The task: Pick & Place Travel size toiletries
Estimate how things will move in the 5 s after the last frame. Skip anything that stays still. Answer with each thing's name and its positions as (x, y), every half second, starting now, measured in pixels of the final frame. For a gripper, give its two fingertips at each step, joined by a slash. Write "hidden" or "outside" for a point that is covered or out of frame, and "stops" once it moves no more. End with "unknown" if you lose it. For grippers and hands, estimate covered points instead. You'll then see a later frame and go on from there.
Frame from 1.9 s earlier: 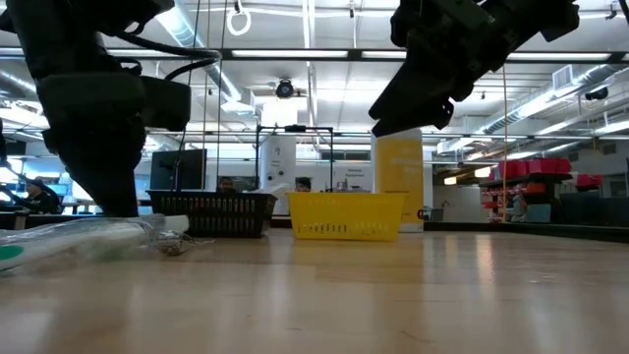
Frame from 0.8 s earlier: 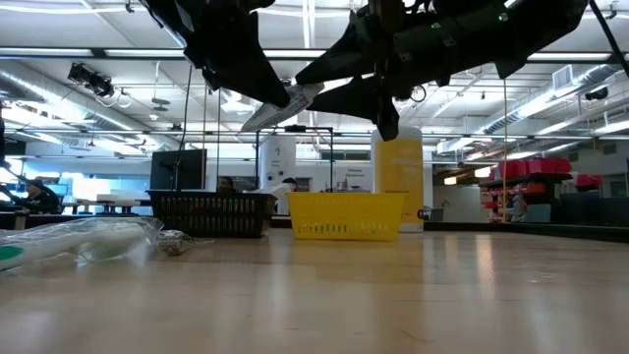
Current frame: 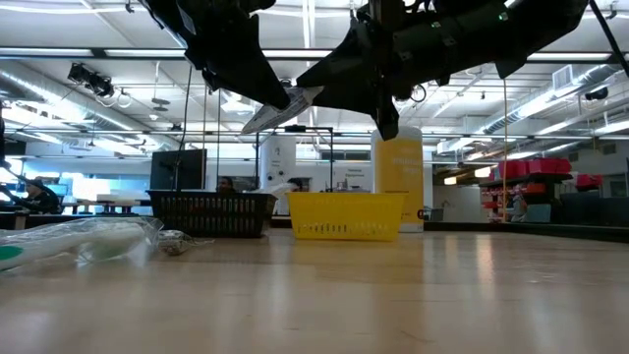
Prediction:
small white wrapped tube: (282, 108) (289, 127) (311, 135) hidden hidden hidden hidden hidden hidden hidden hidden
small wrapped toiletry bottle: (54, 242) (54, 242) (54, 242) (54, 242) (54, 242) (54, 242) (54, 242) (54, 242) (57, 240) (194, 153) (296, 97)
slim vial in clear wrap: (173, 242) (173, 242) (173, 242) (173, 242) (173, 242) (173, 242) (173, 242) (173, 242) (173, 242) (186, 242) (186, 242)
robot's left gripper: (286, 105)/(288, 103) (287, 104)/(291, 99) (286, 103)/(293, 99) (286, 103)/(292, 99) (285, 104)/(292, 100) (240, 143)/(239, 141) (103, 177)/(78, 160) outside (4, 253)/outside (193, 161)/(189, 160) (318, 89)/(319, 88)
robot's right gripper: (299, 86)/(303, 100) (303, 99)/(307, 111) (317, 123)/(322, 129) (343, 154)/(349, 158) (338, 162)/(348, 168) (338, 139)/(350, 148) (338, 120)/(345, 134) (338, 115)/(345, 133) (338, 115)/(345, 132) (338, 73)/(331, 90) (341, 74)/(335, 89)

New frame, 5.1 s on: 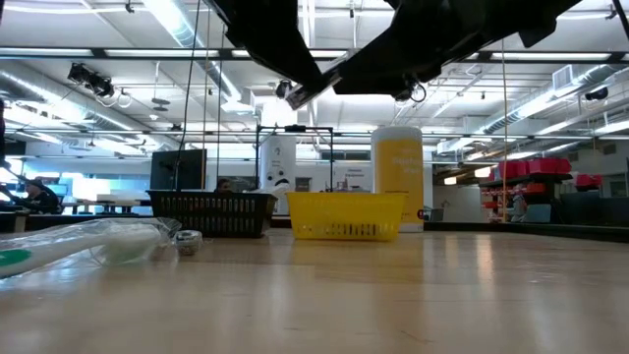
small wrapped toiletry bottle: (316, 86) (317, 88) (323, 102) (332, 124) (335, 152) (334, 183) hidden hidden hidden hidden hidden
robot's left gripper: (322, 89)/(323, 88) (322, 92)/(323, 91) (323, 95)/(324, 94) (323, 96)/(325, 94) (322, 96)/(326, 94) (322, 96)/(326, 94) (321, 96)/(326, 95) (289, 122)/(287, 118) (210, 149)/(221, 133) (87, 223)/(101, 208) (45, 289)/(48, 285)
robot's right gripper: (341, 74)/(335, 89) (335, 73)/(333, 81) (335, 78)/(335, 80) (345, 96)/(344, 99) (356, 128)/(358, 129) (334, 177)/(336, 178) (339, 196)/(343, 197) (329, 168)/(337, 170) (322, 130)/(328, 136) (322, 125)/(327, 133) (318, 118)/(324, 127)

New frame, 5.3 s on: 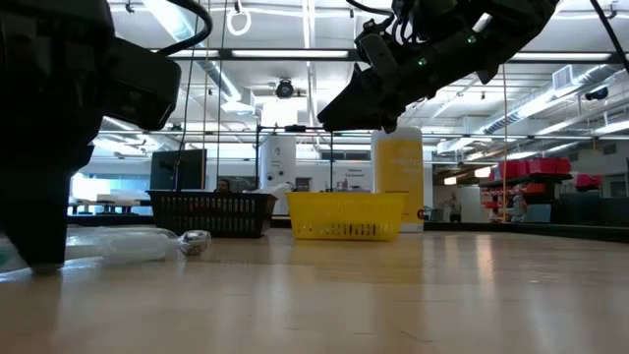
wrapped green and white toothbrush: (77, 249) (135, 166) (213, 131) (249, 144) (252, 173) (251, 182) (250, 184) (249, 190) (248, 196) stops
robot's left gripper: (49, 280)/(50, 280) (144, 153)/(144, 153) (254, 117)/(255, 117) (267, 135)/(268, 135) (269, 177)/(269, 178) (262, 181)/(263, 182) (261, 180)/(262, 183) (254, 182)/(257, 187) (257, 160)/(260, 165) (234, 112)/(234, 109) (206, 129)/(198, 122)
robot's right gripper: (318, 119)/(324, 127) (319, 119)/(324, 127) (320, 122)/(325, 130) (320, 122)/(325, 130) (320, 122)/(325, 130) (320, 123)/(325, 131) (321, 123)/(325, 131) (321, 123)/(325, 131) (324, 129)/(329, 138) (328, 124)/(333, 138) (337, 109)/(340, 130)

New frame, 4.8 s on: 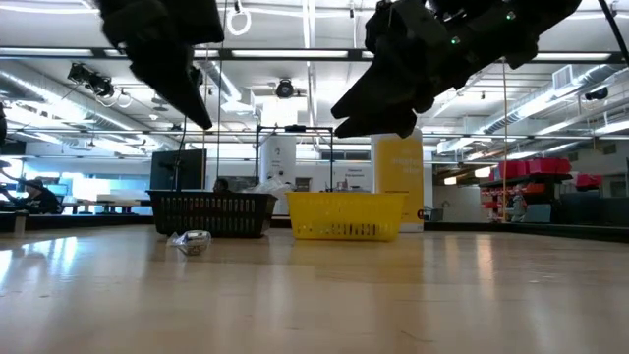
flat white sachet: hidden hidden hidden hidden hidden hidden hidden hidden (26, 201) (134, 153) (316, 74)
robot's left gripper: (210, 127)/(206, 123) (190, 124)/(176, 114) (142, 127)/(123, 112) (58, 172)/(43, 159) outside outside outside outside outside (147, 152)/(147, 150) (321, 83)/(323, 80)
robot's right gripper: (333, 115)/(336, 134) (356, 105)/(354, 132) (382, 101)/(374, 134) (377, 111)/(373, 137) (421, 169)/(419, 187) (418, 166)/(416, 183) (417, 165)/(416, 183) (416, 164)/(415, 182) (413, 162)/(413, 180) (406, 162)/(408, 179) (407, 163)/(408, 179)

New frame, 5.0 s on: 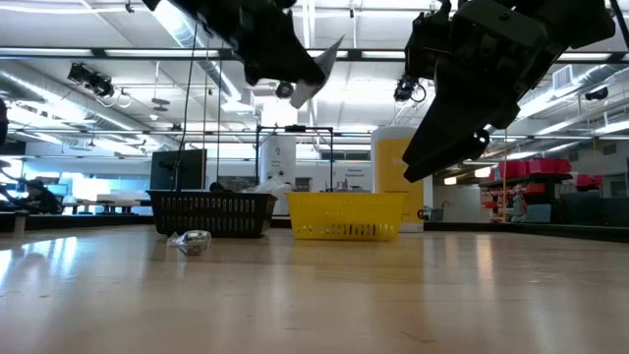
flat white sachet: (316, 74) (326, 160) (327, 205) (331, 208) (335, 211) stops
slim vial in clear wrap: (192, 242) (192, 242) (192, 242) (192, 242) (192, 242) (192, 242) (192, 242) (192, 242) (192, 242) (192, 242) (207, 237)
robot's left gripper: (321, 83)/(323, 80) (332, 186)/(334, 186) (326, 201)/(330, 202) (309, 164)/(313, 164) (250, 76)/(249, 69) (198, 132)/(181, 124) (212, 199)/(189, 200) (206, 221)/(159, 230) (216, 223)/(170, 230) (215, 246)/(166, 257) (194, 251)/(170, 255)
robot's right gripper: (407, 163)/(408, 179) (407, 162)/(408, 179) (404, 159)/(405, 175) (403, 158)/(404, 174) (330, 83)/(336, 115) (317, 97)/(325, 125) (326, 115)/(333, 138) (328, 120)/(336, 142) (331, 126)/(338, 147) (334, 132)/(341, 151) (337, 137)/(343, 154)

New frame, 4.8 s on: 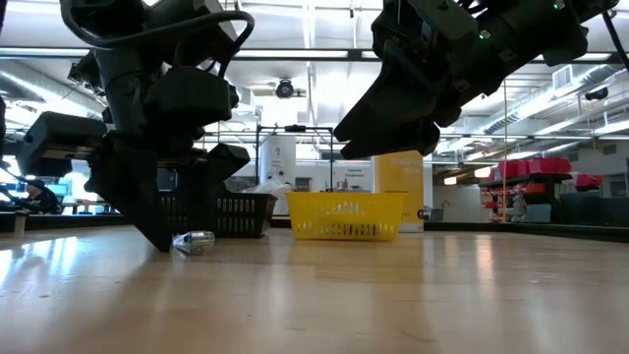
slim vial in clear wrap: (194, 242) (227, 229) (316, 141) (320, 139) (320, 139) (327, 148) (346, 142) (354, 188) hidden hidden hidden
robot's left gripper: (199, 251)/(159, 258) (223, 235)/(215, 236) (316, 147)/(314, 146) (323, 140)/(322, 138) (325, 138)/(323, 136) (324, 141)/(321, 137) (324, 140)/(325, 141) (325, 140)/(325, 140) (264, 104)/(264, 94) (44, 145)/(52, 137) outside
robot's right gripper: (337, 136)/(343, 154) (339, 139)/(342, 154) (340, 141)/(343, 154) (332, 131)/(334, 140) (332, 133)/(333, 137) (339, 141)/(340, 146) (353, 140)/(357, 140) (353, 184)/(357, 184) (352, 206)/(355, 206) (348, 203)/(357, 204) (337, 171)/(347, 173)

